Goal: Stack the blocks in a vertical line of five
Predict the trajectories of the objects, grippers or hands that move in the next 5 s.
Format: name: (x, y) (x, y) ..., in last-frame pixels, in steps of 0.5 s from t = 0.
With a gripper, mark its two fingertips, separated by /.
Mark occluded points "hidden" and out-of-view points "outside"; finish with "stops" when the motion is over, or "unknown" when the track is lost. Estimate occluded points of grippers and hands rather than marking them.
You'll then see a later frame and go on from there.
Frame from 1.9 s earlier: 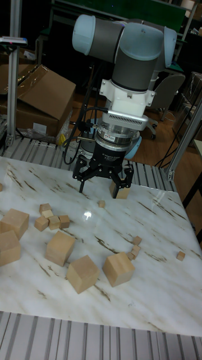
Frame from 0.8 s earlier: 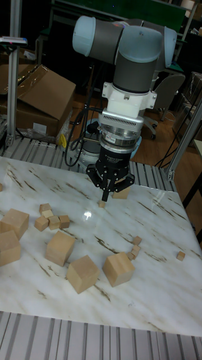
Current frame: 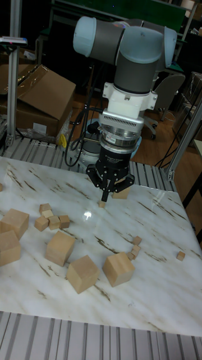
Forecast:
black two-finger gripper: (103, 201)/(105, 201) (94, 201)/(97, 202) (93, 203)/(96, 203) (94, 208)/(97, 208) (93, 214)/(96, 215) (94, 229)/(97, 230) (92, 254)/(95, 254) (87, 269)/(93, 268) (74, 276)/(94, 271) (64, 267)/(90, 256) (59, 260)/(87, 244)

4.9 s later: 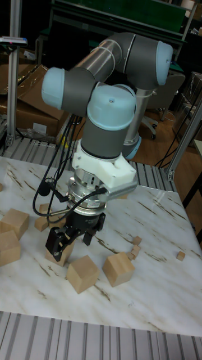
large wooden cube: (83, 274) (83, 274) (83, 274) (83, 274) (83, 274) (83, 274) (83, 274) (83, 272) (82, 265) (79, 257) (76, 249)
black two-finger gripper: (58, 260)/(87, 244) (62, 261)/(86, 242) (67, 266)/(89, 247) (71, 275)/(94, 256) (73, 281)/(97, 262) (73, 280)/(96, 263) (74, 279)/(95, 264) (74, 277)/(94, 264) (74, 270)/(93, 256) (74, 261)/(90, 248) (72, 252)/(84, 238)

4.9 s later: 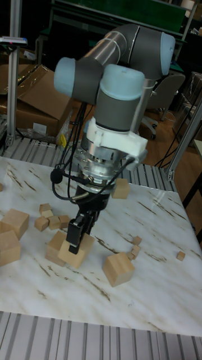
large wooden cube: (76, 249) (73, 246) (70, 243) (67, 240) (64, 238) (63, 237) (63, 236) (64, 232) (65, 229) (65, 228) (64, 231)
black two-finger gripper: (73, 253)/(85, 239) (69, 249)/(81, 236) (65, 246)/(78, 232) (62, 242)/(74, 229) (60, 241)/(72, 227) (59, 239)/(70, 226) (60, 238)/(70, 225) (61, 236)/(70, 222) (62, 234)/(71, 219) (62, 234)/(71, 219) (61, 237)/(70, 222)

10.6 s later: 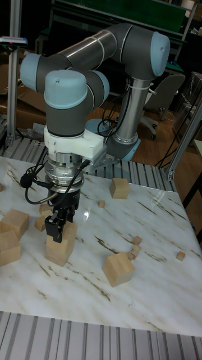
large wooden cube: (62, 237) (62, 237) (62, 237) (62, 237) (57, 236) (54, 236) (51, 236) (46, 236) (39, 235) (36, 234) (36, 234)
black two-finger gripper: (57, 242)/(69, 227) (58, 242)/(69, 227) (58, 242)/(68, 227) (58, 242)/(68, 227) (54, 241)/(63, 226) (50, 242)/(60, 226) (48, 243)/(57, 226) (46, 243)/(56, 227) (43, 243)/(55, 227) (38, 241)/(52, 224) (30, 238)/(47, 219)

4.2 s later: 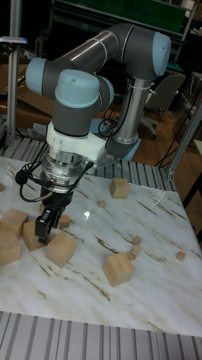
black two-finger gripper: (43, 243)/(54, 227) (35, 240)/(50, 222) (27, 237)/(46, 218) (27, 236)/(46, 217) (36, 237)/(52, 222) (52, 240)/(63, 230) (68, 243)/(73, 239) (69, 243)/(76, 240) (61, 242)/(73, 236) (52, 241)/(70, 232) (43, 239)/(59, 231)

